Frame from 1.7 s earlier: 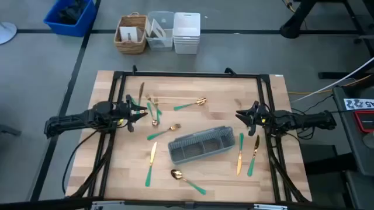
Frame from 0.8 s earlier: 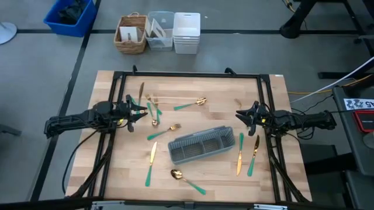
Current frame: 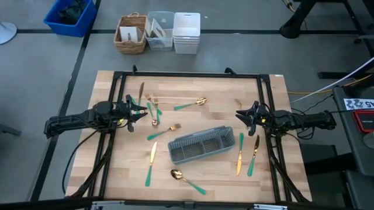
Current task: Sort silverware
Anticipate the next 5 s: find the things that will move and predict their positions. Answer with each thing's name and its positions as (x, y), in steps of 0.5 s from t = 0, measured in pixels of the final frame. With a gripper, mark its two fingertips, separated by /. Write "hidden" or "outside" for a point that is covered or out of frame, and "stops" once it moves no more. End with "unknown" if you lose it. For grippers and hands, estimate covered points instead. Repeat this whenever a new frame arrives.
robot's left gripper: (148, 109)/(148, 113) (148, 109)/(148, 112) (146, 106)/(146, 110) (147, 103)/(148, 107) (147, 94)/(148, 98) (148, 101)/(150, 103) (149, 108)/(152, 109) (153, 113)/(155, 115) (150, 117)/(154, 118) stops

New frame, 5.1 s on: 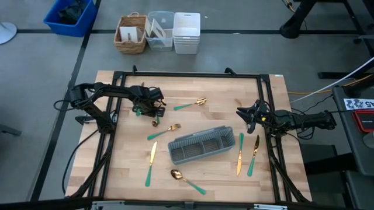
gold spoon with green handle: (153, 115) (155, 116) (157, 113) (161, 107) (171, 112) (176, 123) (180, 131) (180, 137) (180, 141) (183, 137) (186, 132)
gold fork with green handle: (157, 111) (160, 109) (165, 112) stops
robot's left gripper: (152, 117)/(154, 117) (153, 116)/(153, 117) (156, 113)/(156, 113) (162, 109)/(162, 109) (172, 114)/(172, 114) (174, 124)/(174, 125) (186, 139)/(186, 139) (192, 144)/(192, 144) (190, 143)/(190, 143) (189, 146)/(189, 147) (192, 134)/(191, 135)

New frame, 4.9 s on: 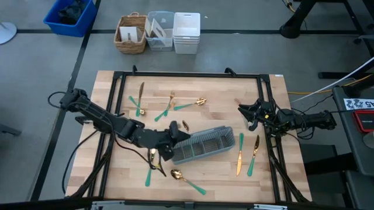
gold spoon with green handle: (185, 132) (188, 133) (191, 134) (193, 136) (193, 140) (192, 142) (193, 142) (198, 139) (196, 139) (200, 139) (200, 139)
gray cutlery basket: (202, 145) (202, 145) (202, 145) (202, 145) (201, 144) (201, 143) (201, 143) (202, 140) (203, 138) stops
robot's left gripper: (190, 136)/(190, 136) (194, 133)/(194, 133) (195, 135)/(194, 135) (195, 136)/(194, 136) (196, 142)/(195, 141) (193, 143)/(192, 143) (193, 145)/(192, 144) (193, 146)/(192, 144) (194, 149)/(193, 147) (201, 151)/(200, 150) (187, 110)/(189, 112)
robot's right gripper: (238, 108)/(239, 106) (238, 108)/(239, 106) (238, 108)/(239, 106) (238, 108)/(239, 106) (238, 108)/(239, 106) (238, 108)/(239, 106) (238, 108)/(239, 106) (238, 108)/(239, 106) (238, 108)/(239, 106) (244, 102)/(245, 99) (248, 99)/(250, 98)

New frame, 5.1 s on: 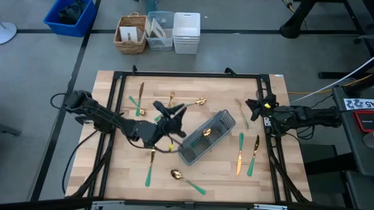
gold fork with green handle: (243, 113) (243, 113) (243, 113) (243, 113) (243, 113) (242, 113) (242, 113) (241, 113) (241, 101) (238, 91) (229, 97)
robot's left gripper: (184, 104)/(186, 106) (170, 101)/(171, 104) (162, 98)/(164, 100) (159, 96)/(161, 98) (159, 95)/(161, 98) (159, 95)/(161, 98) (159, 95)/(161, 98) (156, 97)/(158, 99) (152, 101)/(153, 103) (142, 110)/(144, 112) (144, 113)/(145, 115)
robot's right gripper: (245, 102)/(247, 100) (246, 104)/(248, 103) (243, 108)/(246, 107) (240, 107)/(243, 106) (240, 102)/(244, 101) (240, 102)/(243, 101) (237, 103)/(240, 102) (238, 102)/(238, 102) (236, 89)/(236, 89) (234, 73)/(234, 73) (219, 82)/(219, 82)

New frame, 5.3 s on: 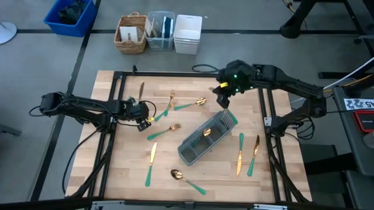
gold fork with green handle: (224, 106) (223, 117) (223, 127) (223, 129) (222, 129) (222, 129) (221, 130) stops
robot's right gripper: (213, 92)/(213, 92) (210, 106)/(210, 106) (210, 117)/(210, 117) (224, 114)/(224, 114) (226, 112)/(226, 112) (223, 111)/(223, 111) (219, 117)/(220, 116) (217, 122)/(219, 119) (213, 124)/(217, 119) (218, 121)/(220, 115) (237, 103)/(240, 98)

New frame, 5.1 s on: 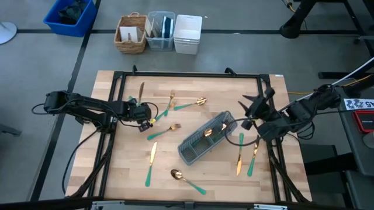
robot's left gripper: (144, 113)/(145, 115) (145, 113)/(146, 115) (144, 111)/(144, 113) (144, 112)/(144, 112) (148, 117)/(148, 117) (147, 115)/(148, 117) (145, 112)/(148, 115) (145, 110)/(147, 113) (146, 108)/(148, 112) (143, 104)/(145, 108) (144, 107)/(144, 107)
robot's right gripper: (239, 101)/(243, 96) (252, 90)/(257, 85) (255, 93)/(260, 90) (243, 106)/(247, 103) (237, 119)/(239, 115) (234, 125)/(236, 120) (237, 115)/(238, 110) (236, 111)/(237, 106) (234, 109)/(235, 104) stops

